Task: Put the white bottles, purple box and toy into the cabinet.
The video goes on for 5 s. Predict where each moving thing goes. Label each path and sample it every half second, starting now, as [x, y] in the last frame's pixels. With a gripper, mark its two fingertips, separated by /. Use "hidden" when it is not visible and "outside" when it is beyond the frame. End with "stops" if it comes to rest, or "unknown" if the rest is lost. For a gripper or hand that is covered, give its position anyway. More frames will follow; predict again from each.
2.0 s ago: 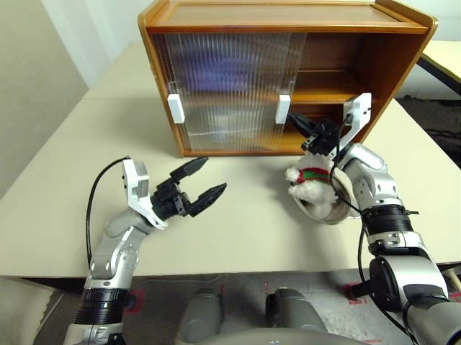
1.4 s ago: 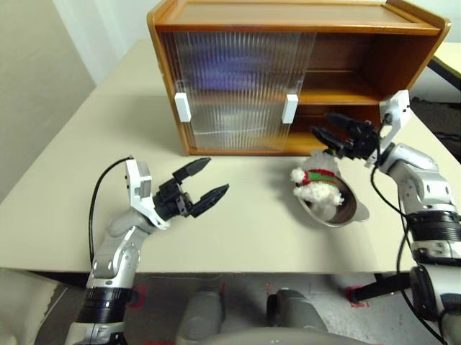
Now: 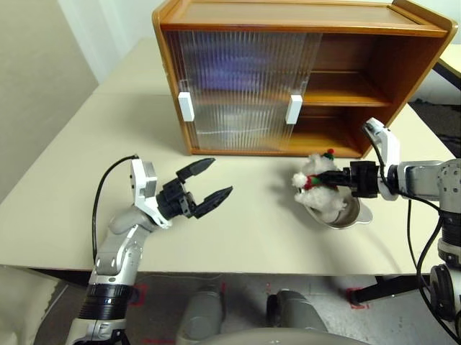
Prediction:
white plush toy with scarf: [321, 186] [331, 153] [343, 100] [348, 80] [350, 72] [351, 69] [342, 71] [341, 75] stops
steel bowl with handles: [331, 198] [331, 198] [331, 198] [331, 198] [331, 198] [331, 198] [331, 198] [331, 198] [331, 198] [325, 196] [330, 170]
left gripper: [215, 159]/[233, 187] [216, 157]/[234, 185] [217, 153]/[235, 181] [217, 149]/[235, 177] [218, 147]/[237, 174] [217, 148]/[236, 175] [216, 149]/[235, 176] [215, 152]/[235, 180] stops
right gripper: [316, 176]/[318, 181] [329, 144]/[331, 147] [344, 93]/[346, 97] [350, 73]/[351, 78] [352, 66]/[352, 72] [357, 64]/[354, 71] [371, 83]/[362, 91] [382, 184]/[386, 188] [367, 211]/[372, 226] [357, 201]/[361, 206] [360, 178]/[363, 184]

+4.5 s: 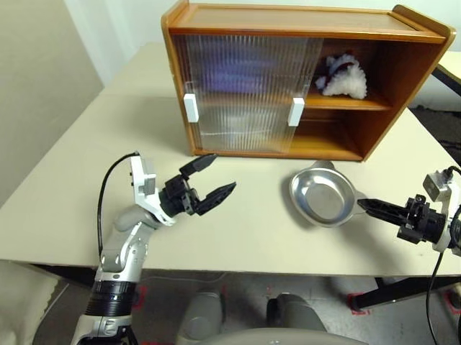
ribbed glass sliding door with white handle: [251, 92] [251, 92] [251, 92] [244, 92] [244, 92] [244, 92] [244, 92] [239, 91] [243, 91] stops
white plush toy with scarf: [343, 76] [343, 76] [343, 76] [336, 75] stops
steel bowl with handles: [325, 196] [330, 170] [330, 144] [325, 136] [319, 127] [318, 125] stops
right gripper: [357, 201]/[361, 206] [360, 178]/[363, 184] [354, 154]/[354, 160] [343, 143]/[344, 149] [333, 131]/[333, 138] [331, 127]/[328, 137] [338, 156]/[343, 172] [285, 134]/[285, 138] [274, 110]/[274, 115] [285, 101]/[284, 105] [282, 104]/[281, 108]

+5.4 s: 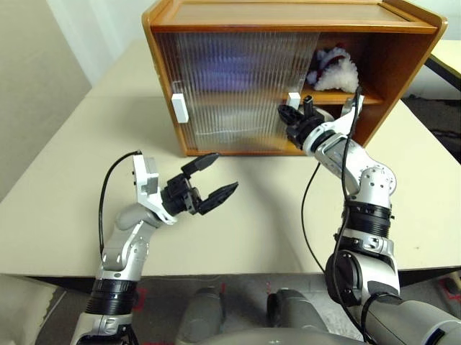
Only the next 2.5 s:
ribbed glass sliding door with white handle: [246, 91] [271, 90] [302, 90] [332, 89] [339, 89] [341, 89]
right gripper: [279, 106]/[279, 111] [302, 105]/[301, 109] [330, 104]/[329, 109] [360, 104]/[358, 109] [366, 103]/[363, 109] [349, 136]/[350, 141]

